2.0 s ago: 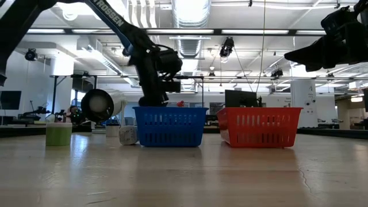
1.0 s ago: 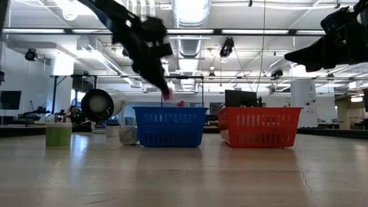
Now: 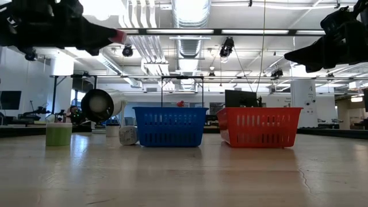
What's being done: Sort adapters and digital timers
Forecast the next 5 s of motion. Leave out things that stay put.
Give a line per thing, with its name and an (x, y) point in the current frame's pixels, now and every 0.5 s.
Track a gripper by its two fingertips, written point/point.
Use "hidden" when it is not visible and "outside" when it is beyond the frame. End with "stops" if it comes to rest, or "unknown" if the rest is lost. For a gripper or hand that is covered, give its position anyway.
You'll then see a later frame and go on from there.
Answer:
pink digital timer: (117, 36) (164, 50) (221, 88) (239, 105) hidden hidden hidden hidden hidden hidden hidden
robot's left gripper: (119, 38)/(117, 34) (165, 50)/(164, 46) (226, 95)/(226, 94) (245, 106)/(245, 106) (242, 103)/(243, 102) (214, 32)/(208, 21) (143, 10)/(143, 9) (107, 35)/(107, 35) (102, 60)/(101, 60) (101, 72)/(101, 72) (103, 67)/(103, 67)
robot's right gripper: (285, 57)/(285, 57) (285, 57)/(285, 57) (285, 57)/(285, 57) (285, 57)/(285, 57) (285, 57)/(285, 57) (285, 58)/(285, 58) (285, 56)/(285, 56) (285, 55)/(285, 55) (285, 54)/(285, 54) (284, 44)/(284, 44) (284, 43)/(284, 43)

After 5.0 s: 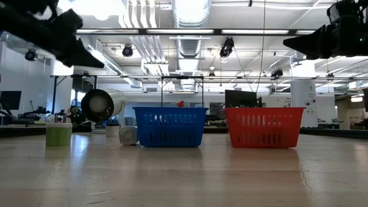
white digital timer: (113, 131) (113, 131) (113, 131) (113, 131) (113, 131) (113, 131) (126, 95) (120, 38) (115, 23) (149, 42) (209, 67)
robot's left gripper: (103, 67)/(103, 67) (116, 74)/(113, 76) (116, 110)/(105, 116) (117, 119)/(104, 124) (122, 130)/(110, 134) (115, 134)/(109, 136) (130, 102)/(125, 103) (134, 29)/(131, 24) (118, 27)/(113, 21) (129, 26)/(125, 19) (213, 57)/(211, 52)

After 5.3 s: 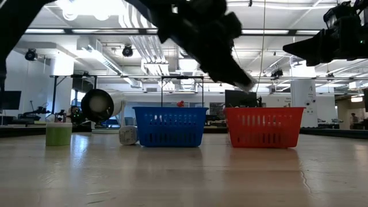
white digital timer: (246, 82) (258, 104) hidden hidden hidden hidden hidden hidden hidden hidden hidden
green and white digital timer: (59, 135) (59, 135) (59, 135) (59, 135) (59, 135) (59, 135) (59, 135) (59, 135) (59, 135) (59, 135) (62, 121)
robot's left gripper: (248, 86)/(247, 83) (259, 109)/(260, 109) (249, 70)/(242, 59) (168, 10)/(163, 2) (118, 14)/(118, 14) (106, 37)/(105, 37) (101, 66)/(100, 66) (80, 100)/(75, 96) (75, 117)/(51, 108) (72, 137)/(44, 134) (65, 141)/(50, 141)

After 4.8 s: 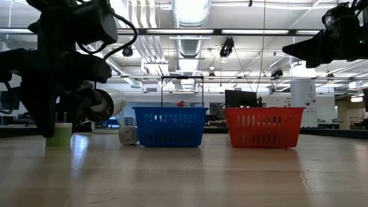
green and white digital timer: (59, 135) (67, 100) (75, 66) (85, 37) (103, 33) (184, 45) (220, 68) (240, 91) (260, 114) stops
robot's left gripper: (67, 141)/(47, 140) (78, 114)/(64, 111) (97, 32)/(86, 24) (86, 44)/(76, 36) (101, 32)/(94, 24) (181, 52)/(176, 48) (267, 84)/(268, 82) (271, 102)/(272, 101) (269, 53)/(267, 44) outside (116, 29)/(116, 29)

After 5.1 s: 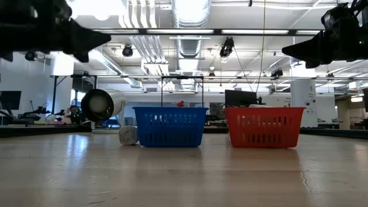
blue adapter: hidden hidden hidden hidden hidden hidden hidden (239, 81) (246, 49) (258, 42) (270, 66)
robot's left gripper: (111, 37)/(111, 37) (105, 49)/(105, 49) (105, 49)/(105, 48) (105, 49)/(104, 49) (105, 50)/(104, 49) (105, 52)/(104, 51) stops
robot's right gripper: (283, 51)/(283, 51) (281, 51)/(281, 51) (271, 70)/(271, 70) (276, 100)/(278, 100) (277, 125)/(284, 124) (280, 134)/(290, 133) (280, 136)/(287, 135) (255, 109)/(260, 114) (234, 37)/(231, 48) (264, 40)/(261, 50) (268, 62)/(266, 68)

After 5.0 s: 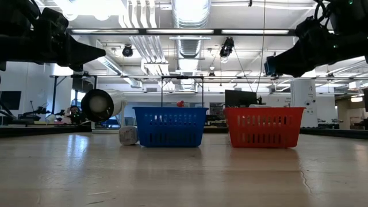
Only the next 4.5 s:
blue adapter: (270, 66) (249, 68) (219, 74) (184, 83) (181, 101) hidden hidden hidden hidden hidden
robot's left gripper: (105, 54)/(105, 54) (105, 54)/(105, 54) (105, 55)/(105, 54) (105, 55)/(105, 54) (105, 55)/(105, 55) (105, 56)/(105, 56) (105, 58)/(105, 57) (105, 59)/(105, 59) (105, 60)/(105, 60) (105, 62)/(105, 62)
robot's right gripper: (268, 62)/(266, 68) (252, 67)/(251, 73) (216, 56)/(211, 61) (184, 81)/(181, 83) (179, 101)/(178, 103) (175, 97)/(176, 102) (172, 40)/(170, 51) (233, 16)/(229, 22) (270, 15)/(270, 15) (276, 28)/(276, 28)

